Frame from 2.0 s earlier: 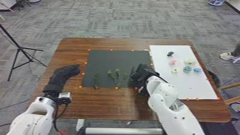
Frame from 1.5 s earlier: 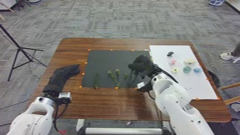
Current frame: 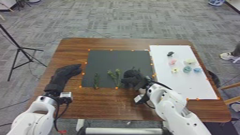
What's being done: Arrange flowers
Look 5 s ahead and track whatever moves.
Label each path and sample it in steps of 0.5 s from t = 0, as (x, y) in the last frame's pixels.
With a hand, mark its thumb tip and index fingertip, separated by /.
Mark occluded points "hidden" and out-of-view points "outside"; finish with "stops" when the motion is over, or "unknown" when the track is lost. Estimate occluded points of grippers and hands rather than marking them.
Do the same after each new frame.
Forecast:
white flower head: (175, 70) (175, 70) (175, 70) (175, 70) hidden hidden (175, 70) (175, 70) (168, 69) (151, 66) (133, 62)
left robot hand: (81, 70)/(81, 65) (81, 70)/(81, 65) (81, 70)/(81, 65) (81, 70)/(81, 65) (81, 70)/(81, 65) (81, 70)/(81, 65) (81, 70)/(81, 65) (81, 70)/(81, 65) (76, 69)/(76, 64) (62, 68)/(62, 63) (48, 67)/(47, 62)
right robot hand: (121, 81)/(124, 75) (125, 80)/(128, 75) (126, 81)/(129, 75) (127, 81)/(130, 75) (144, 67)/(145, 58) (163, 61)/(163, 53) (173, 69)/(173, 62) (174, 74)/(174, 68) (168, 72)/(167, 68) (150, 67)/(148, 63) (132, 63)/(130, 59)

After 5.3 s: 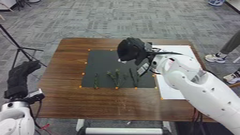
white flower head: (122, 60) (100, 68) (91, 76) (87, 75) (87, 76) (89, 78) (90, 80) stops
left robot hand: (40, 66)/(39, 62) (42, 66)/(40, 61) (47, 65)/(45, 61) (55, 61)/(53, 56) (57, 60)/(55, 55) (58, 59)/(56, 54) (58, 60)/(56, 55) (60, 62)/(59, 58) (63, 65)/(61, 60) stops
right robot hand: (121, 60)/(119, 57) (100, 67)/(97, 65) (91, 76)/(88, 73) (88, 76)/(84, 72) (88, 77)/(83, 72) (90, 79)/(84, 74) (91, 81)/(85, 75) (92, 80)/(86, 75) (92, 80)/(87, 74) (91, 78)/(87, 71) (89, 75)/(87, 67)

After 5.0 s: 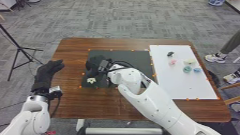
left robot hand: (64, 65)/(62, 60) (61, 66)/(59, 60) (60, 66)/(59, 61) (60, 67)/(59, 62) (60, 67)/(59, 62) (61, 67)/(60, 63) (62, 67)/(61, 63) (62, 67)/(61, 63) (62, 67)/(61, 63) (62, 67)/(61, 62) (58, 67)/(56, 62)
right robot hand: (89, 75)/(87, 67) (101, 46)/(100, 31) (124, 49)/(124, 35) (150, 59)/(150, 49) (176, 70)/(177, 62) (183, 73)/(183, 66) (184, 74)/(185, 67) (186, 76)/(186, 69) (182, 72)/(181, 66) (176, 66)/(174, 63) (147, 61)/(144, 58)

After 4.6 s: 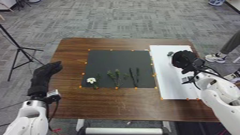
left robot hand: (62, 67)/(61, 62) (57, 67)/(55, 61) (53, 66)/(51, 61) (56, 65)/(54, 60) (59, 63)/(58, 58) (62, 61)/(61, 57) (64, 60)/(63, 55) (62, 59)/(61, 55) (60, 59)/(59, 54) (57, 58)/(56, 54) (53, 59)/(53, 54)
right robot hand: (174, 65)/(173, 62) (140, 60)/(137, 56) (109, 57)/(106, 54) (99, 65)/(95, 62) (97, 68)/(93, 65) (97, 69)/(93, 66) (97, 70)/(93, 66) (96, 71)/(92, 66) (95, 72)/(92, 66) (95, 71)/(91, 63) (103, 58)/(100, 46)

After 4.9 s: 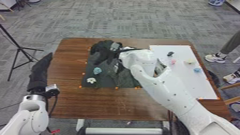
left robot hand: (52, 58)/(51, 53) (60, 63)/(59, 57) (59, 65)/(58, 60) (60, 66)/(58, 61) (61, 66)/(59, 61) (61, 66)/(60, 61) (62, 66)/(61, 61) (61, 65)/(59, 61) (60, 65)/(58, 60) (61, 65)/(60, 60) (62, 64)/(61, 60)
right robot hand: (95, 63)/(91, 53) (136, 36)/(136, 18) (167, 57)/(167, 48) (186, 64)/(187, 55) (195, 68)/(196, 61) (196, 71)/(197, 65) (198, 73)/(199, 69) (192, 61)/(191, 58) (152, 51)/(150, 48) (129, 56)/(126, 52) (112, 63)/(108, 58)

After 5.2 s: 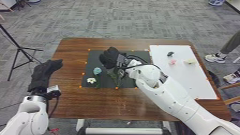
right robot hand: (105, 66)/(101, 61) (109, 67)/(105, 62) (110, 69)/(105, 64) (111, 70)/(106, 64) (110, 70)/(105, 63) (121, 64)/(118, 54) (141, 52)/(139, 41) (161, 40)/(160, 28) (168, 52)/(167, 43) (172, 62)/(172, 56) (171, 66)/(171, 60)

